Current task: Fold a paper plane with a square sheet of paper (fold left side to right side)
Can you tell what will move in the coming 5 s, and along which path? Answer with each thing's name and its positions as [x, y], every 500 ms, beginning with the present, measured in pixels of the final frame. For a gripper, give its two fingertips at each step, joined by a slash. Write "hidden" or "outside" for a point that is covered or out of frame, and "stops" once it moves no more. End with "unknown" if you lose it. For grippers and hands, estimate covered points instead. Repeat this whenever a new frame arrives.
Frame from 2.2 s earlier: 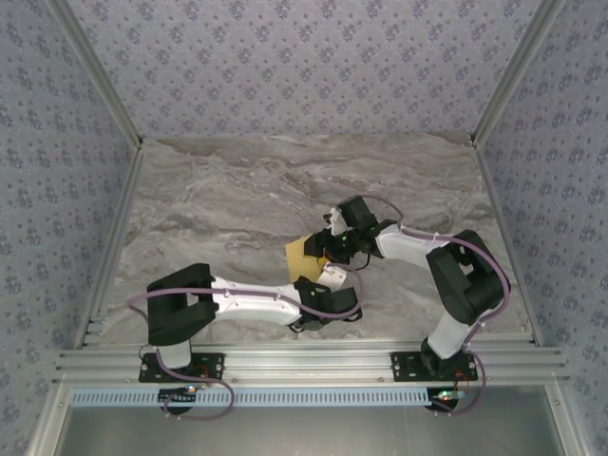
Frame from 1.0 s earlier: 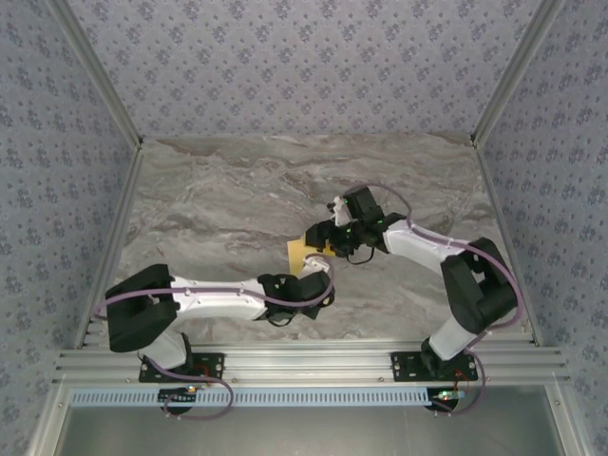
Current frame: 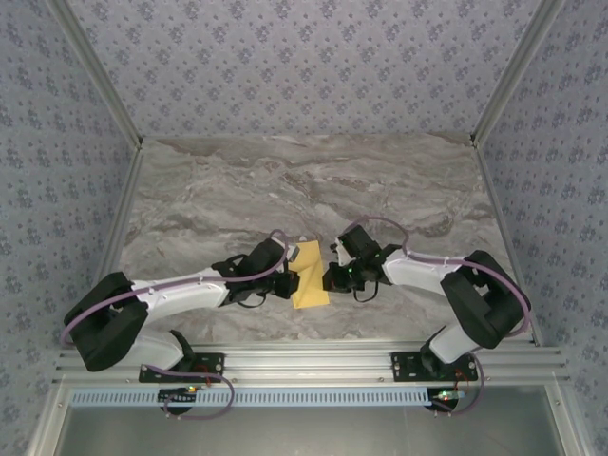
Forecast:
robot's right gripper: [323, 288]/[324, 288] [324, 294]/[325, 294] [324, 294]/[325, 294] [324, 294]/[325, 294] [324, 294]/[325, 294] [323, 294]/[325, 294] [312, 273]/[312, 273] [306, 278]/[307, 278] stops

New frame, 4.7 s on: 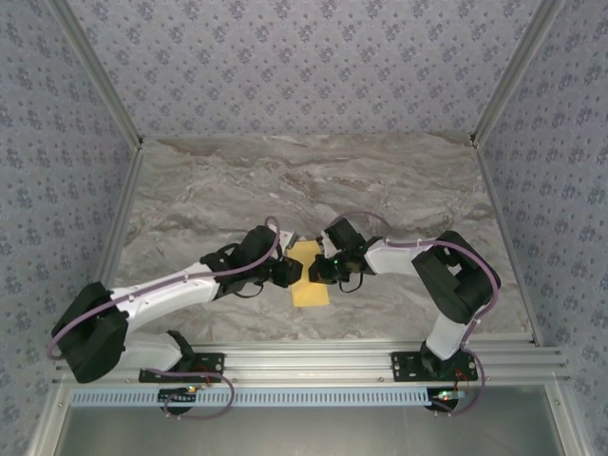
robot's left gripper: [294, 268]/[300, 270] [301, 291]/[307, 292] [300, 297]/[306, 298] [299, 298]/[304, 299] [299, 298]/[303, 299] [299, 298]/[303, 299] [299, 298]/[303, 299] [300, 298]/[303, 299] [299, 298]/[302, 299] [309, 289]/[314, 290] [304, 298]/[309, 299]
robot's right gripper: [310, 280]/[310, 280] [309, 280]/[310, 281] [309, 280]/[310, 281] [310, 280]/[310, 280] [307, 277]/[307, 277] [303, 288]/[304, 288] [314, 277]/[315, 277] [325, 264]/[325, 264] [315, 277]/[315, 277] stops

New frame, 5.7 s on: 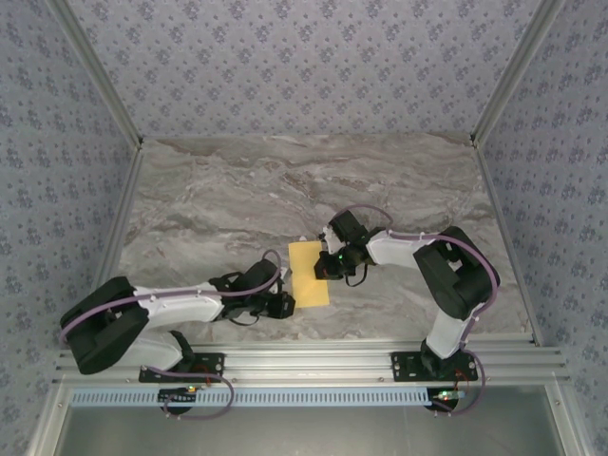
yellow paper sheet: [309, 275] [309, 275] [309, 275] [309, 275] [309, 275] [309, 275] [309, 273] [309, 269] [304, 252] [290, 221] [294, 224]
robot's left gripper: [287, 307]/[292, 307] [295, 298]/[300, 299] [299, 300]/[304, 301] [293, 308]/[297, 308] [283, 281]/[294, 281] [292, 277]/[302, 277] [295, 272]/[296, 272] [290, 271]/[294, 271] [267, 250]/[288, 249] [282, 236]/[289, 236] [284, 239]/[285, 239]
robot's right gripper: [317, 277]/[317, 277] [317, 277]/[317, 277] [317, 277]/[317, 277] [317, 277]/[317, 277] [313, 259]/[324, 259] [323, 275]/[338, 274] [316, 276]/[330, 277] [308, 274]/[313, 275] [318, 238]/[318, 239] [299, 227]/[299, 227] [305, 227]/[307, 228]

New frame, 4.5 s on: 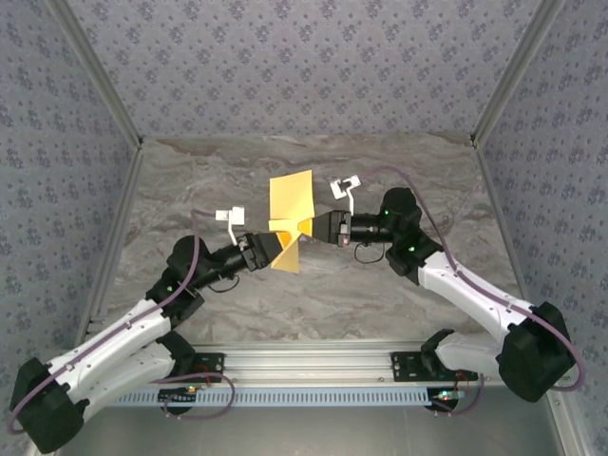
yellow paper sheet: [290, 221] [294, 224] [294, 235] [294, 246] [294, 260] [299, 264] stops
robot's left gripper: [282, 236]/[289, 235] [284, 239]/[285, 240] [282, 261]/[282, 261] [293, 258]/[293, 258] [299, 266]/[299, 266] [305, 271]/[312, 273] [315, 264]/[337, 267] [266, 273]/[292, 265] [266, 270]/[288, 259] [266, 271]/[288, 261] [274, 275]/[294, 265]
robot's right gripper: [299, 227]/[299, 227] [305, 227]/[308, 227] [373, 236]/[402, 239] [381, 252]/[416, 255] [392, 256]/[428, 259] [393, 257]/[429, 260] [378, 262]/[411, 264] [326, 269]/[341, 271] [295, 234]/[307, 235] [301, 240]/[312, 240] [307, 241]/[315, 240]

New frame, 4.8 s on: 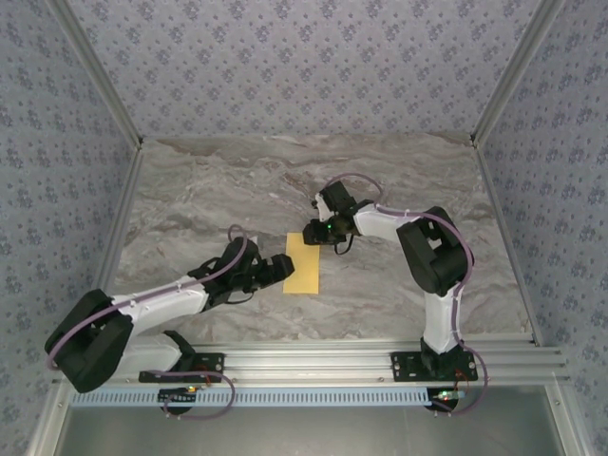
robot's left gripper: [269, 277]/[291, 266] [277, 274]/[297, 264] [282, 273]/[300, 265] [285, 272]/[297, 266] [288, 270]/[297, 265] stops
robot's right gripper: [306, 241]/[315, 240] [307, 241]/[314, 241] [306, 241]/[313, 241] [306, 241]/[313, 241] [306, 241]/[313, 241] [306, 241]/[313, 241] [303, 241]/[314, 240] [318, 267]/[337, 257] [305, 311]/[320, 288] [293, 303]/[304, 286] [295, 297]/[301, 285]

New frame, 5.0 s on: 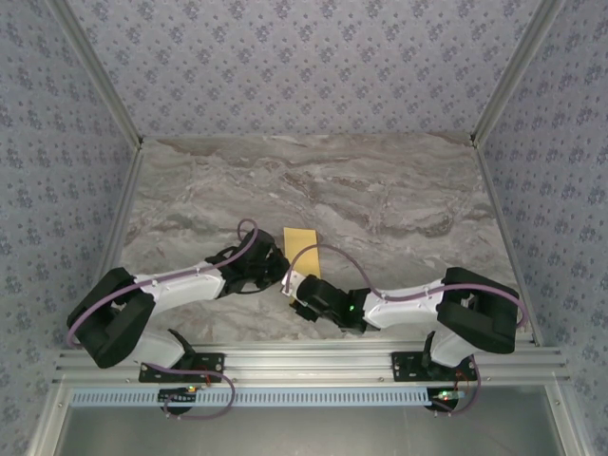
robot's left gripper: [289, 270]/[289, 270] [289, 266]/[289, 266] [289, 268]/[289, 268] [289, 267]/[289, 267] [282, 270]/[288, 265] [276, 252]/[283, 248] [309, 233]/[312, 231] [312, 242]/[315, 241] stops
robot's right gripper: [295, 297]/[301, 286] [301, 298]/[315, 276] [298, 301]/[310, 276] [290, 290]/[297, 277] [296, 285]/[296, 284] [301, 284]/[302, 284] [303, 287]/[304, 287] [309, 275]/[309, 275] [314, 262]/[314, 262] [316, 269]/[316, 269] [313, 264]/[314, 264]

